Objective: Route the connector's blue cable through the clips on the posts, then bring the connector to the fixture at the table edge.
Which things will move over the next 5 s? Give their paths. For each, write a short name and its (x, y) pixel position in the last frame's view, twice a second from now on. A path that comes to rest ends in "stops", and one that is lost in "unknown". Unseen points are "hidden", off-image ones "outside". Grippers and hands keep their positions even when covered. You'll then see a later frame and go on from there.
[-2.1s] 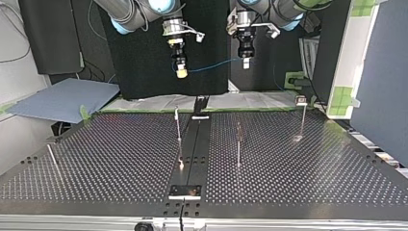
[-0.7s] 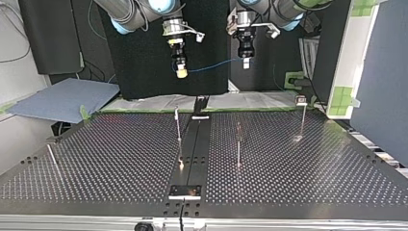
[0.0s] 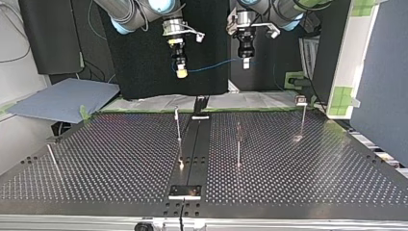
blue cable with connector: (212, 66) (212, 66) (212, 66) (211, 65) (208, 63) (209, 70) (210, 77) (212, 86) (215, 96) (219, 103) (224, 109)
robot's left gripper: (246, 67) (246, 66) (246, 67) (241, 65) (231, 53) (230, 62) (242, 72) (254, 86) (258, 99) (267, 107) (278, 119)
robot's right gripper: (182, 73) (182, 73) (182, 73) (182, 73) (182, 73) (186, 71) (184, 76) (178, 94) (177, 103) (172, 113) (176, 117)

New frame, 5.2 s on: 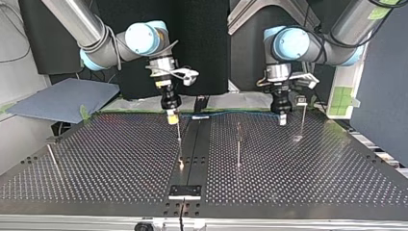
blue cable with connector: (226, 112) (223, 112) (221, 113) (219, 117) (217, 117) (215, 117) (214, 119) (210, 123) (206, 126) (203, 127) (202, 127)
robot's left gripper: (283, 123) (275, 126) (271, 127) (269, 131) (266, 134) (264, 134) (263, 138) (259, 139) (259, 145) stops
robot's right gripper: (175, 118) (170, 119) (168, 120) (165, 121) (163, 122) (162, 124) (160, 124) (157, 126) (151, 129) (145, 132) (146, 132)

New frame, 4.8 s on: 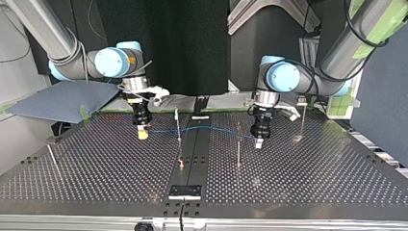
robot's left gripper: (258, 146) (262, 144) (262, 143) (255, 136) (252, 134) (253, 127) (254, 128) (253, 128) (248, 130) (240, 128) (232, 126)
robot's right gripper: (145, 132) (147, 132) (149, 131) (149, 131) (149, 130) (150, 130) (150, 130) stops

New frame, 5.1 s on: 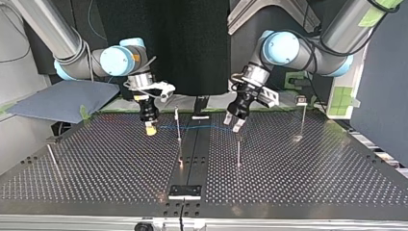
robot's left gripper: (231, 126) (227, 124) (230, 119) (233, 116) (242, 121) (243, 117) (242, 116) (242, 115) (241, 115) (238, 113) (234, 112)

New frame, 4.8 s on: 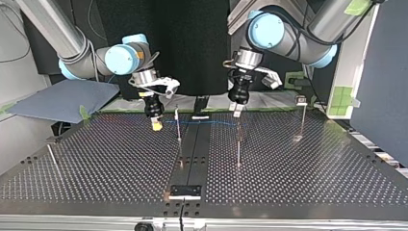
robot's left gripper: (234, 112) (233, 118) (228, 120) (224, 124) (226, 127) (222, 126) (223, 127) (219, 127) (219, 128) (220, 128) (214, 125)

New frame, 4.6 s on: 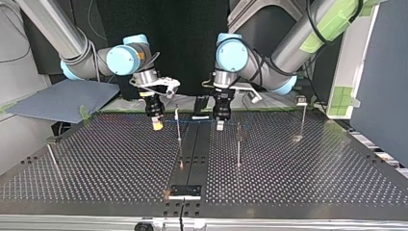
blue cable with connector: (206, 121) (206, 116) (205, 111) (206, 107) (207, 104) (207, 102) (207, 102) (206, 101) (204, 100) (202, 101) (200, 102)
robot's left gripper: (219, 128) (213, 124) (208, 116) (204, 109) (205, 107) (206, 105) (206, 103) (206, 103) (205, 103) (203, 104) (199, 103)
robot's right gripper: (159, 123) (159, 118) (156, 111) (157, 105) (160, 99) (159, 98) (159, 96) (156, 98) (152, 100) (151, 102) (149, 103)

